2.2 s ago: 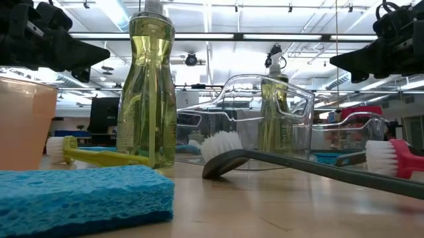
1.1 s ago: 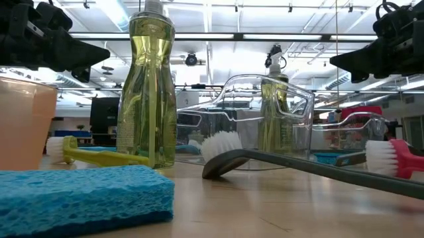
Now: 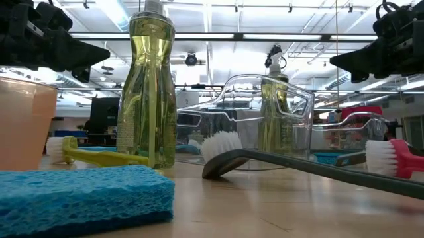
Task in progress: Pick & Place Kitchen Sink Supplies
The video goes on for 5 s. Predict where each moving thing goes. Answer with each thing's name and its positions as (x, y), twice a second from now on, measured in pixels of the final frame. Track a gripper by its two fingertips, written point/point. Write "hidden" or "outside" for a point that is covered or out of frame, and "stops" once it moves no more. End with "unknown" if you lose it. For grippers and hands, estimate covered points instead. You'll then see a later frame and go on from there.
robot's left gripper: (110, 57)/(109, 56) (111, 32)/(110, 30) (111, 19)/(111, 17) (106, 0)/outside outside outside outside outside outside stops
robot's right gripper: (331, 62)/(330, 62) (329, 62)/(329, 62) (338, 31)/(337, 32) (338, 14)/(337, 16) (341, 1)/(340, 3) outside outside (319, 9)/(319, 10) (319, 7)/(319, 8) (317, 17)/(317, 19) (305, 30)/(307, 39)

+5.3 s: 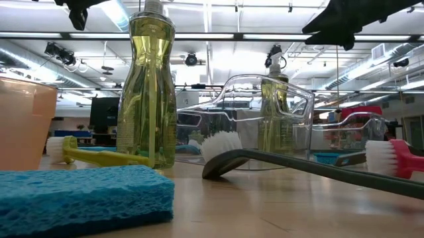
yellow dish soap pump bottle: (275, 111) (275, 111) (275, 111) (275, 111) (274, 111) (273, 111) (272, 111) (272, 111) (272, 111) (271, 110) (266, 103)
robot's right gripper: (300, 33)/(303, 44) (294, 35)/(298, 47) (289, 44)/(293, 53) (281, 50)/(287, 57) (275, 57)/(282, 64) (266, 65)/(273, 70) (264, 67)/(272, 71) (264, 69)/(271, 72) (264, 70)/(269, 73) (264, 70)/(267, 72) (261, 62)/(264, 64)

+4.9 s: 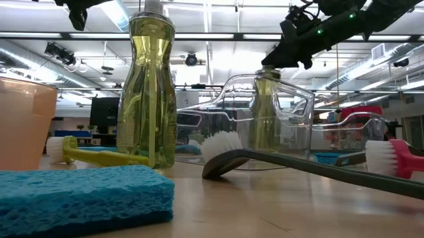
yellow dish soap pump bottle: (266, 105) (262, 89) (277, 74) (295, 65) (309, 80) (309, 99) (309, 110) (307, 116) (304, 120) stops
robot's right gripper: (261, 63)/(264, 65) (259, 46)/(262, 49) (263, 20)/(267, 23) (289, 25)/(293, 26) (299, 48)/(304, 49) (303, 65)/(309, 66) (301, 76)/(306, 77) (296, 83)/(301, 83) (293, 86)/(301, 86) (290, 84)/(304, 84) (296, 69)/(312, 67)

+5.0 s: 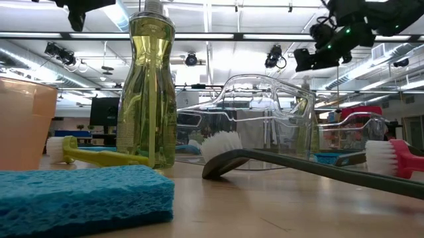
robot's left gripper: (118, 5)/(117, 1) (128, 17)/(129, 1) (141, 22)/(147, 10) (144, 38)/(153, 31) (144, 68)/(154, 64) (150, 82)/(161, 79) (152, 85)/(164, 83) (153, 87)/(165, 85) (152, 85)/(164, 83) (154, 86)/(164, 84) (159, 89)/(165, 88)
robot's right gripper: (296, 69)/(312, 67) (282, 45)/(293, 49) (278, 36)/(287, 44) stops

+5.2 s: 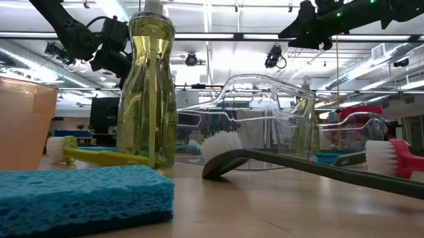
yellow dish soap pump bottle: hidden (174, 94) (189, 68) (206, 70) (224, 72) (244, 79) (247, 93) (248, 104) (249, 114) stops
robot's left gripper: (162, 88)/(167, 87) (177, 60)/(182, 58) (190, 37)/(194, 34) (209, 30)/(211, 26) (226, 37)/(228, 33) (247, 44)/(249, 40) (249, 53)/(252, 49) (257, 70)/(260, 67) stops
robot's right gripper: (278, 36)/(287, 45) (278, 36)/(287, 45) (277, 36)/(287, 44) (277, 31)/(285, 41) (288, 15)/(294, 27) stops

